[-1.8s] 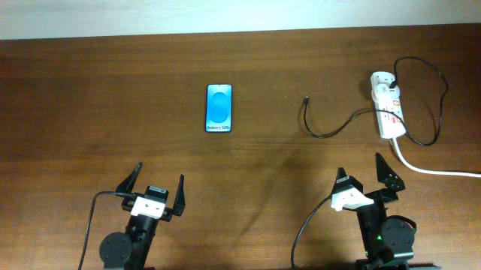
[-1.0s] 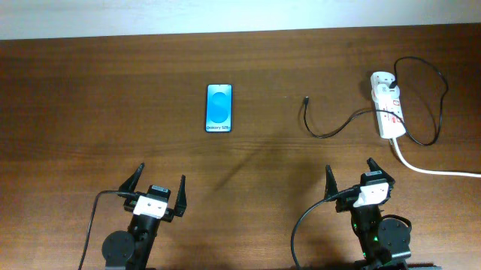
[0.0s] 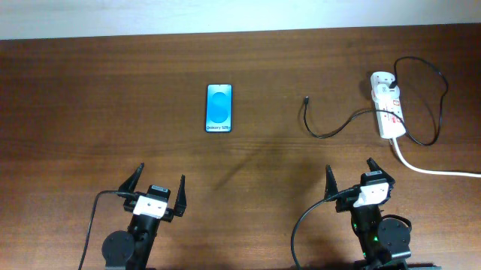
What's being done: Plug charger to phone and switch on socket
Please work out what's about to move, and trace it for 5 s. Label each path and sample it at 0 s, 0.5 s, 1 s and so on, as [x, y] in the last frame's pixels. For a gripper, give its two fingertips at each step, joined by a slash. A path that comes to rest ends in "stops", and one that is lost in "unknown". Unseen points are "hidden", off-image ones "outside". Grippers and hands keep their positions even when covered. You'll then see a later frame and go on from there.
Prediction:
robot's left gripper: [142, 166]/[182, 177] [142, 166]/[182, 177] [142, 166]/[182, 177] [142, 166]/[182, 177] [142, 166]/[182, 177] [142, 166]/[182, 177] [142, 166]/[182, 177] [142, 166]/[181, 177] [141, 167]/[181, 177] [139, 154]/[179, 165] [148, 114]/[185, 129]

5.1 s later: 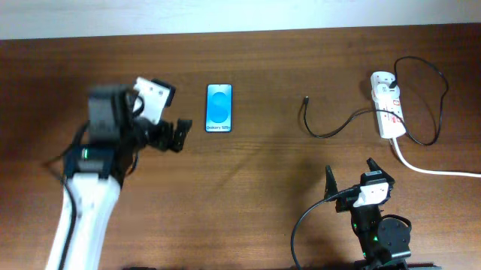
robot's left gripper: [152, 110]/[188, 124] [187, 107]/[217, 119] [193, 84]/[227, 87] [206, 99]/[237, 100] [208, 105]/[240, 106] [204, 108]/[235, 109] stops

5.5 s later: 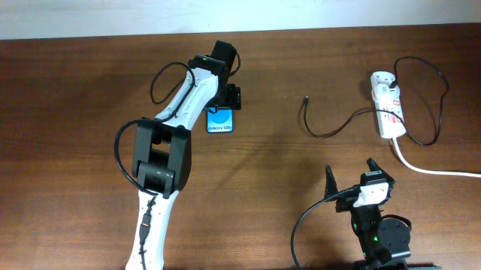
blue-screen smartphone: [220, 109] [220, 109] [220, 109] [220, 109] [221, 105] [216, 94] [203, 90] [201, 88] [202, 87] stops
robot's left gripper: [208, 108]/[234, 107] [209, 108]/[233, 107] [209, 108]/[233, 107] [209, 108]/[233, 107] [209, 107]/[233, 106] [206, 92]/[231, 91] [186, 89]/[212, 80] [195, 96]/[218, 81] [196, 96]/[215, 76] stops
robot's right gripper: [328, 166]/[368, 159] [328, 166]/[368, 159] [328, 166]/[368, 159] [328, 166]/[368, 159] [328, 166]/[368, 159] [328, 166]/[368, 159] [328, 166]/[368, 159] [324, 167]/[363, 157] [322, 166]/[360, 154] [312, 147]/[348, 136] [300, 109]/[332, 116]

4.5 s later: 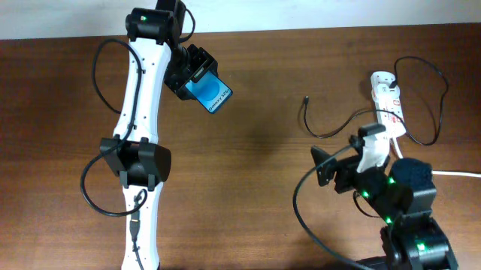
blue-screen smartphone: [204, 86] [204, 86] [207, 86] [217, 84] [226, 81] [234, 83] [239, 90] [243, 97] [244, 97] [249, 93] [277, 67]
robot's left gripper: [197, 96]/[215, 76] [197, 96]/[216, 75] [199, 97]/[216, 75] [214, 97]/[226, 71] [230, 92]/[240, 62] [232, 102]/[245, 75] [239, 108]/[253, 83] [238, 108]/[252, 83] [238, 107]/[251, 82] [239, 109]/[254, 80] [251, 88]/[274, 57]
robot's right gripper: [312, 147]/[348, 136] [300, 109]/[332, 116] [291, 96]/[321, 103] [270, 84]/[294, 95] [282, 82]/[306, 97] [262, 86]/[286, 97] [247, 95]/[262, 102] [248, 97]/[253, 99] [249, 96]/[249, 96] [255, 95]/[255, 95] [281, 75]/[282, 75]

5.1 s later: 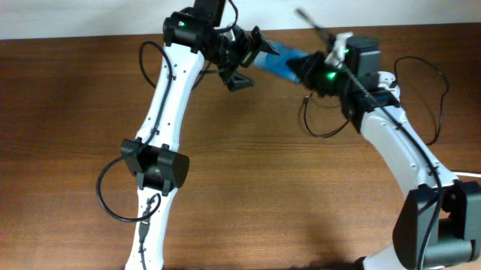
blue-screen smartphone: [283, 62] [274, 36] [262, 39] [260, 36] [261, 38] [234, 50] [238, 61] [241, 64] [241, 67] [239, 71] [237, 74]
robot's left gripper: [255, 80]/[277, 51] [248, 47]/[262, 19] [255, 34]/[259, 22] [256, 29]/[256, 28] [253, 32]/[253, 32] [230, 45]/[231, 45] [237, 55]/[237, 55] [239, 61]/[239, 61] [237, 60]/[237, 59] [235, 66]/[235, 66] [235, 67]/[235, 67]
robot's right gripper: [292, 58]/[292, 58] [277, 37]/[277, 38] [265, 40]/[265, 40] [265, 38]/[265, 39] [284, 24]/[279, 53] [317, 76]/[335, 95] [311, 91]/[333, 104] [311, 91]/[332, 104] [311, 92]/[332, 105] [307, 98]/[319, 104] [300, 103]/[306, 107]

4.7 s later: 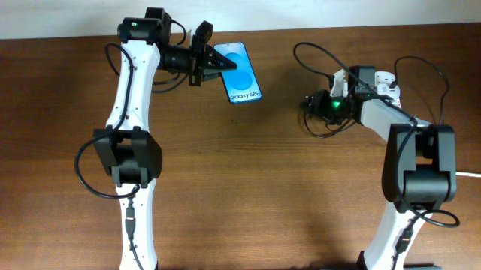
blue-screen smartphone: [238, 73] [237, 74] [237, 76] [239, 58] [242, 39] [244, 28] [253, 30] stops
black charger cable: [383, 109] [383, 109] [382, 109] [371, 107] [359, 105] [355, 103] stops
robot's left gripper: [235, 66]/[235, 66] [235, 67]/[235, 67] [235, 69]/[235, 69] [236, 56]/[236, 55] [240, 32]/[240, 32] [242, 23]/[242, 23] [251, 25]/[251, 25] stops
robot's right gripper: [301, 104]/[310, 110] [300, 104]/[305, 107] [299, 107]/[299, 107] [304, 95]/[304, 95] [271, 100]/[271, 100] [263, 94]/[263, 94] [264, 88]/[264, 88] [267, 84]/[267, 84] stops

